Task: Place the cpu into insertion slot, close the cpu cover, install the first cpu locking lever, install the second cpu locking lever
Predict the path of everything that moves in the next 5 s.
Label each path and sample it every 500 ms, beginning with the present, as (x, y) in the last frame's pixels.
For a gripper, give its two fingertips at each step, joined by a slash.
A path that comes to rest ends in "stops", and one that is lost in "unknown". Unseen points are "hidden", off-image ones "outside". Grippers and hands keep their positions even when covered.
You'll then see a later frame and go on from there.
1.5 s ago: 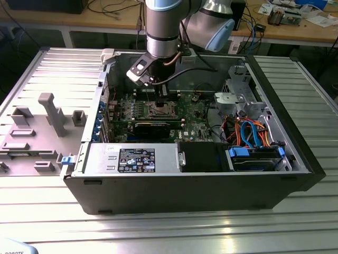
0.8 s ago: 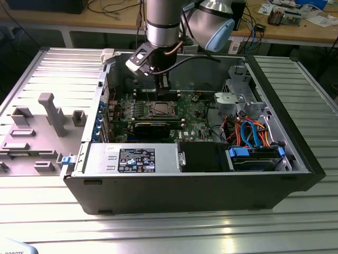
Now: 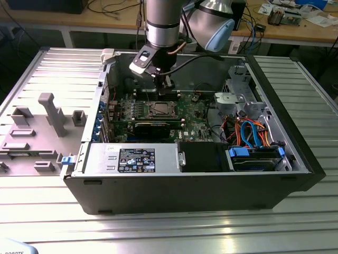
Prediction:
gripper: (159, 105)/(159, 105) (160, 105)/(159, 105) (160, 104)/(160, 104) (160, 104)/(160, 104) (156, 104)/(156, 104) (156, 104)/(156, 104) (156, 104)/(156, 104) (155, 104)/(155, 104) (153, 102)/(153, 102) (151, 100)/(151, 100) (151, 100)/(151, 100)

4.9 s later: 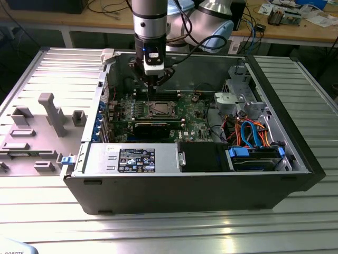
gripper: (151, 100)/(151, 100) (151, 100)/(151, 100) (150, 100)/(150, 100) (147, 99)/(146, 99) (146, 99)/(146, 99) (144, 99)/(144, 99) (144, 99)/(144, 99) (144, 99)/(144, 99) (144, 99)/(143, 99) (141, 99)/(141, 99) (139, 98)/(139, 98)

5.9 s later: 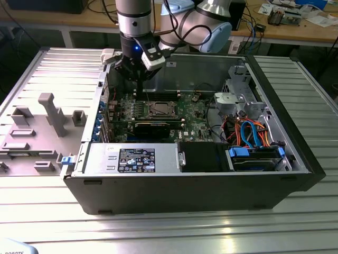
metal CPU locking lever: (147, 94) (147, 94) (147, 94) (147, 94) (148, 94) (152, 94) (157, 96) stops
gripper: (139, 96)/(139, 96) (140, 95)/(139, 95) (140, 94)/(140, 94) (141, 94)/(141, 94) (143, 94)/(143, 94) (147, 94)/(146, 94) (150, 95)/(150, 95) (151, 97)/(151, 97) (153, 98)/(152, 98) stops

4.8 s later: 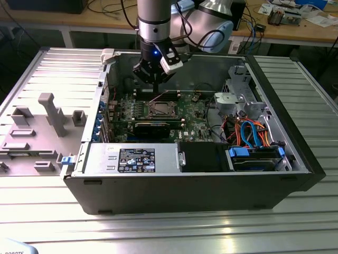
gripper: (155, 98)/(155, 98) (156, 98)/(156, 98) (157, 99)/(157, 99) (158, 99)/(158, 99) (160, 99)/(160, 99) (161, 99)/(161, 99) (162, 100)/(161, 100) (163, 101)/(162, 101) (164, 102)/(164, 102) (164, 103)/(164, 103) (165, 104)/(165, 104)

